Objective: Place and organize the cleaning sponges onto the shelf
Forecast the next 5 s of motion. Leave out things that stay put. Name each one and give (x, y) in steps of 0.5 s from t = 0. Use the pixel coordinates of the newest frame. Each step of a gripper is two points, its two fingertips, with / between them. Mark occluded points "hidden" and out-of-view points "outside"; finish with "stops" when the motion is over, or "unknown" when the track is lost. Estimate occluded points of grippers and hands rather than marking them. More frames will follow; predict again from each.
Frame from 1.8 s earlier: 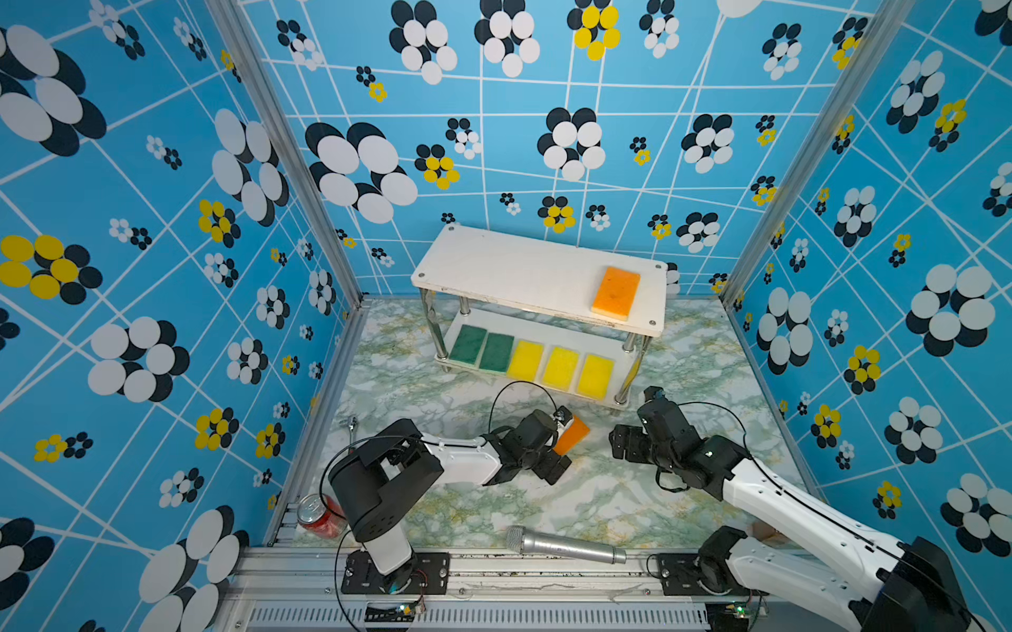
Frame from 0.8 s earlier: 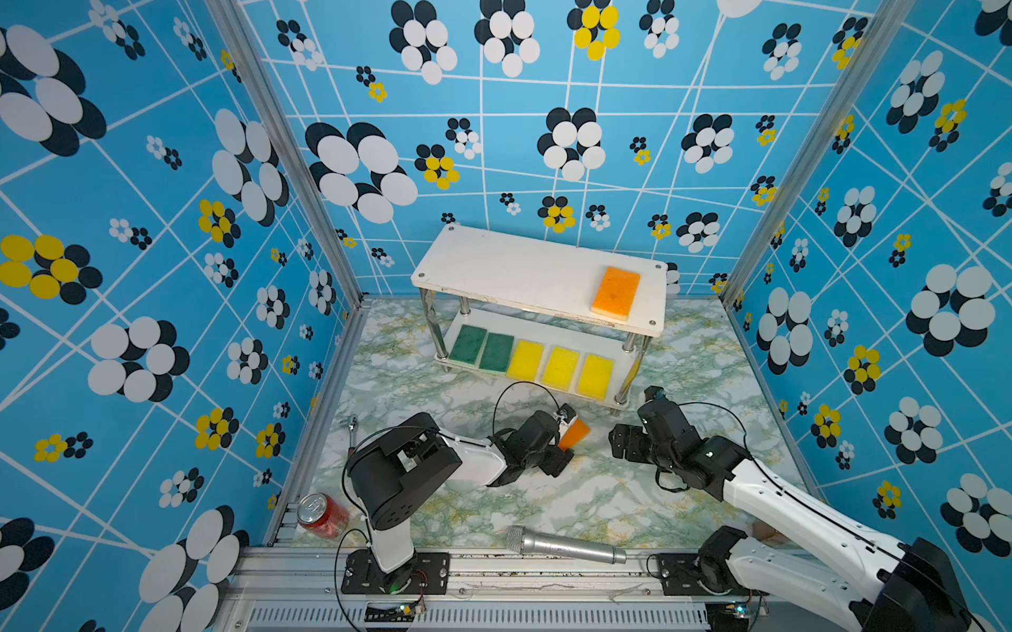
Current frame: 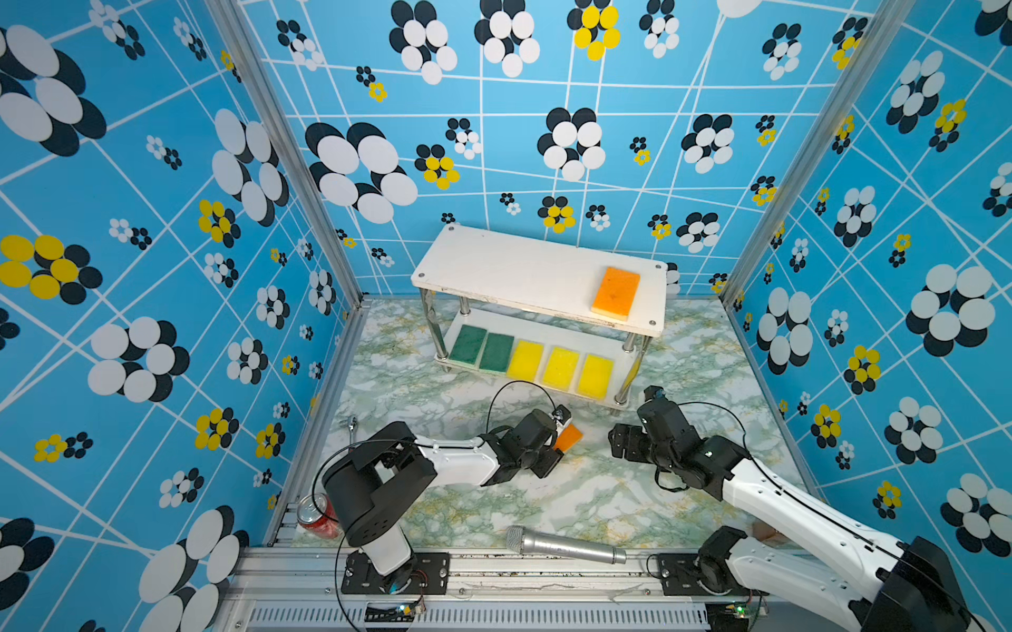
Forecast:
orange sponge: (561, 442) (552, 401) (523, 333) (540, 309) (557, 285) (569, 267) (561, 274) (558, 275) (557, 275) hidden (552, 276)
robot's left gripper: (543, 437)/(560, 454) (532, 396)/(554, 415) (499, 335)/(528, 352) (527, 271)/(559, 286) (551, 266)/(581, 278) (542, 271)/(572, 280) (536, 278)/(565, 286) (534, 277)/(565, 284) (529, 277)/(568, 285) (527, 277)/(572, 287) (523, 267)/(570, 277)
robot's right gripper: (610, 435)/(646, 440) (609, 439)/(645, 443) (614, 438)/(650, 442) (615, 437)/(652, 441) (618, 439)/(655, 443) (618, 441)/(655, 445) (615, 441)/(652, 445) (613, 443)/(650, 446) (613, 444)/(649, 447) (618, 440)/(655, 445) (642, 431)/(678, 446)

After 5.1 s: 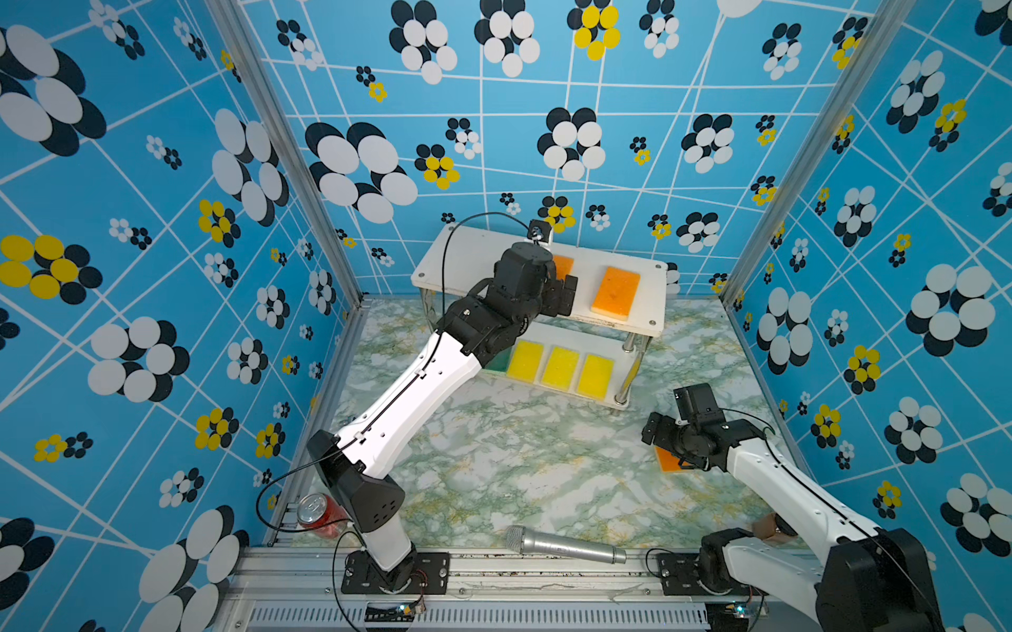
orange sponge: (672, 450) (672, 450) (625, 439) (607, 445) (593, 449) (594, 449) (595, 449) (590, 448) (568, 443) (558, 441) (557, 441)
robot's left gripper: (521, 269)/(569, 279) (488, 307)/(537, 319) (463, 350)/(511, 359) (462, 363)/(509, 370) (466, 392)/(509, 398) (470, 411)/(512, 414) (475, 415)/(516, 418) (476, 420)/(516, 423) (474, 426)/(514, 429) (481, 430)/(521, 437) (502, 431)/(537, 446)
robot's right gripper: (644, 432)/(680, 449) (641, 443)/(675, 459) (596, 445)/(630, 451) (566, 448)/(596, 449) (584, 451)/(615, 447) (607, 454)/(643, 453) (628, 438)/(667, 443) (629, 456)/(667, 457) (585, 463)/(618, 457) (560, 464)/(589, 456) (589, 451)/(621, 444)

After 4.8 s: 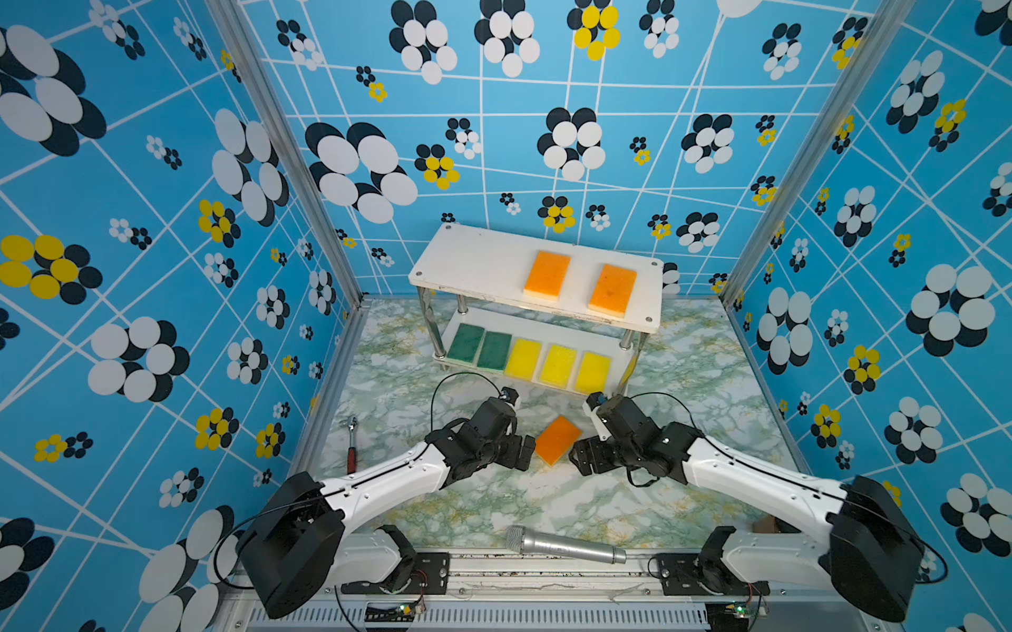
orange sponge: (557, 441) (557, 441) (557, 441) (559, 442) (561, 443) (560, 437) (558, 428) (535, 350) (511, 273) (498, 273) (500, 267)
robot's left gripper: (498, 434)/(534, 446) (506, 432)/(540, 450) (525, 437)/(555, 462) (536, 438)/(563, 466) (540, 438)/(564, 463) (543, 439)/(561, 457) (538, 423)/(558, 442) (494, 349)/(525, 369) (484, 276)/(518, 295) (475, 254)/(506, 269) (478, 265)/(508, 278)
robot's right gripper: (571, 457)/(601, 447) (600, 447)/(634, 443) (605, 447)/(639, 446) (608, 446)/(643, 447) (608, 446)/(643, 447) (608, 446)/(643, 447) (608, 447)/(643, 448) (607, 449)/(642, 450) (610, 451)/(645, 452) stops

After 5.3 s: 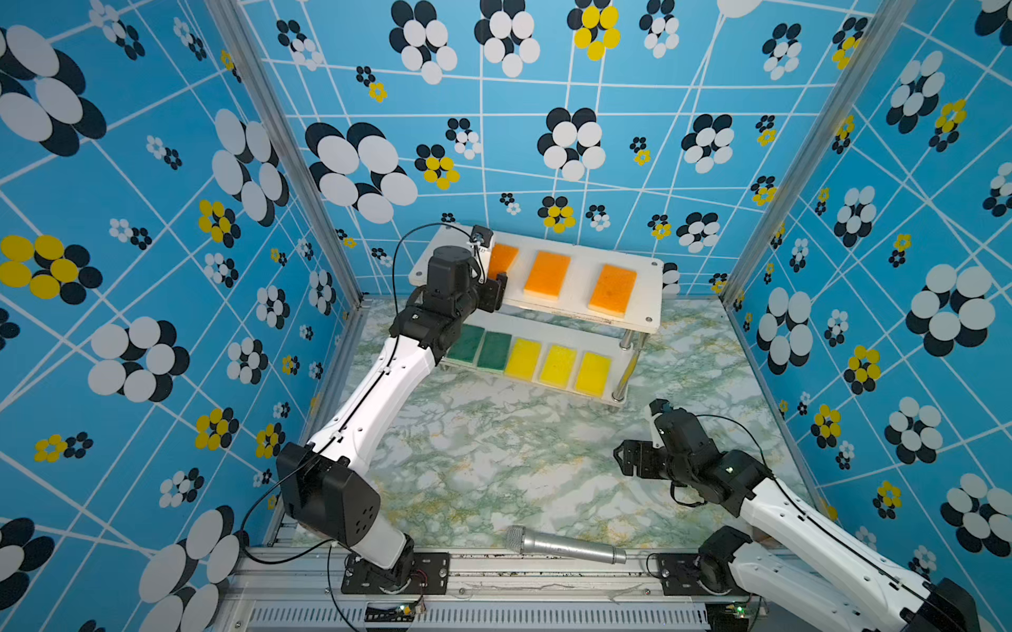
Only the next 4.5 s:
robot's left gripper: (474, 265)/(504, 275) (461, 262)/(504, 274) (466, 264)/(509, 278) (441, 254)/(493, 271) (418, 324)/(465, 338) (405, 370)/(445, 375) (408, 378)/(447, 383) stops
robot's right gripper: (616, 453)/(651, 455) (616, 453)/(651, 455) (615, 453)/(651, 455) (625, 425)/(662, 426) (663, 366)/(704, 371) (679, 372)/(720, 379) (673, 382)/(712, 391) (668, 387)/(704, 394) (666, 380)/(703, 387) (665, 379)/(703, 385)

